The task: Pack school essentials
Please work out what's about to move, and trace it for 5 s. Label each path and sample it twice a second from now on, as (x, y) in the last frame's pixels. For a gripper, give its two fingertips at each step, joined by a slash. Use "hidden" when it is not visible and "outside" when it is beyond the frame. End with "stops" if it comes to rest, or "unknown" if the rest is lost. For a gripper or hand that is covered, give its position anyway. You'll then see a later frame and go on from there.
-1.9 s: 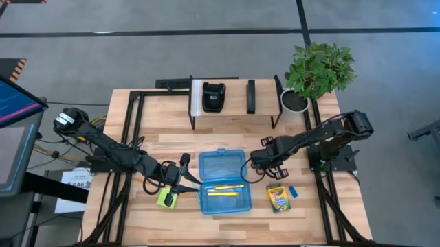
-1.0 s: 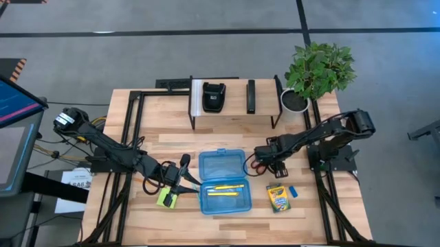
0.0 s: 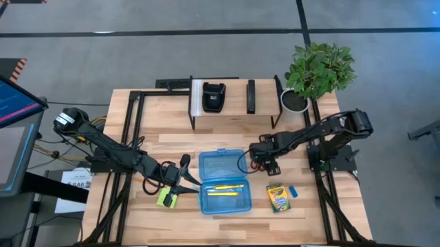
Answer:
red-handled scissors: (265, 160) hidden hidden hidden hidden (263, 152) (263, 152) stops
robot's right gripper: (266, 164)/(264, 152) (261, 165)/(258, 153) (261, 165)/(257, 153) (260, 160)/(259, 154) (261, 158)/(259, 152) (264, 156)/(263, 153) (263, 155)/(260, 148) (261, 155)/(258, 147) (260, 154)/(256, 146) (261, 154)/(259, 150) (261, 151)/(260, 149)

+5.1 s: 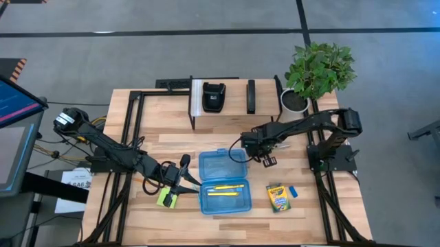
red-handled scissors: (263, 148) hidden hidden hidden (213, 204) stops
plain yellow marker: (223, 194) (223, 194) (223, 194) (219, 199) (217, 202) stops
robot's left gripper: (202, 186)/(199, 192) (201, 184)/(199, 190) (191, 179)/(190, 185) (189, 181)/(187, 187) (188, 182)/(186, 188) (187, 186)/(185, 192) (187, 186)/(185, 192) (187, 186)/(185, 192) (190, 189)/(188, 195) stops
robot's right gripper: (262, 150)/(261, 149) (252, 160)/(252, 159) (223, 193)/(222, 191) (222, 187)/(222, 187) (223, 180)/(223, 180) (225, 190)/(225, 190) (230, 188)/(230, 188) (228, 189)/(228, 189) stops

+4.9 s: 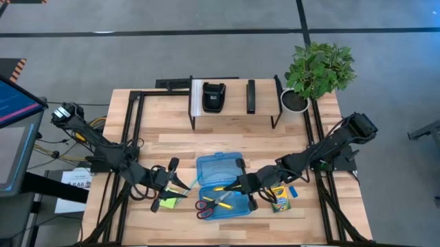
red-handled scissors: (213, 204) (213, 204) (213, 204) (213, 204) (213, 204) (214, 204) (216, 202) (217, 197) stops
robot's left gripper: (190, 191)/(188, 197) (185, 200)/(183, 206) (185, 205)/(183, 210) (196, 207)/(194, 215) (204, 202)/(203, 211) (202, 203)/(201, 210) (206, 205)/(205, 211) (212, 201)/(211, 206) (202, 196)/(201, 201) (196, 190)/(195, 195) (192, 179)/(192, 183)
robot's right gripper: (225, 190)/(225, 190) (225, 190)/(225, 190) (224, 189)/(224, 189) (224, 188)/(224, 188) (224, 188)/(224, 188) (224, 188)/(224, 188) (224, 188)/(224, 188) (225, 189)/(225, 189) (232, 195)/(232, 195) (244, 187)/(244, 187) (242, 184)/(242, 184)

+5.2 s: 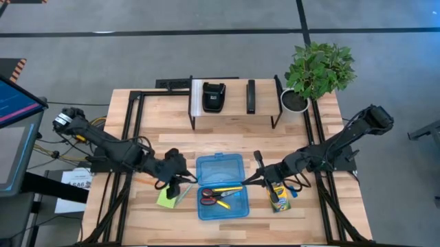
robot's left gripper: (189, 176)/(190, 180) (179, 172)/(180, 176) (182, 184)/(183, 187) (188, 184)/(189, 188) (186, 178)/(188, 184) (185, 173)/(186, 179) (187, 181)/(188, 187) (187, 180)/(189, 191) (186, 181)/(188, 192) (186, 183)/(188, 193) (186, 185)/(188, 191)

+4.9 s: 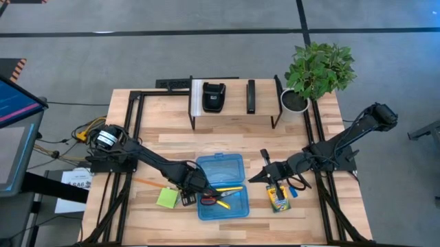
teal pencil: (188, 190) (188, 186) (188, 176) (187, 167) (189, 157) hidden hidden hidden hidden (223, 189) (223, 187)
green sticky note pad: (168, 198) (164, 196) (166, 191) (168, 187) (168, 181) (170, 180) (170, 180) (170, 180) (170, 180) (170, 180) hidden
robot's left gripper: (186, 184)/(188, 191) (188, 187)/(188, 187) (190, 180)/(190, 180) (188, 167)/(188, 167) (187, 160)/(187, 160) (189, 153)/(189, 153) (194, 156)/(194, 156) (213, 193)/(213, 193) (222, 200)/(222, 200) (221, 201)/(221, 204) (224, 191)/(223, 199)
robot's right gripper: (249, 182)/(249, 182) (250, 182)/(250, 182) (250, 182)/(250, 182) (250, 182)/(250, 182) (250, 182)/(250, 182) (250, 182)/(250, 182) (249, 182)/(249, 182) (254, 177)/(254, 177) (265, 176)/(265, 176) stops

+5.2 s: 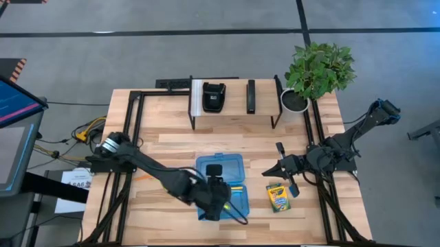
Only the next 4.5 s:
robot's left gripper: (227, 185)/(227, 194) (218, 184)/(218, 193) (206, 174)/(206, 183) (204, 174)/(204, 182) (201, 178)/(200, 187) stops
robot's right gripper: (263, 175)/(263, 175) (263, 174)/(263, 174) (262, 166)/(262, 166) (268, 160)/(268, 157) (272, 164)/(272, 160) (270, 170)/(270, 163) stops

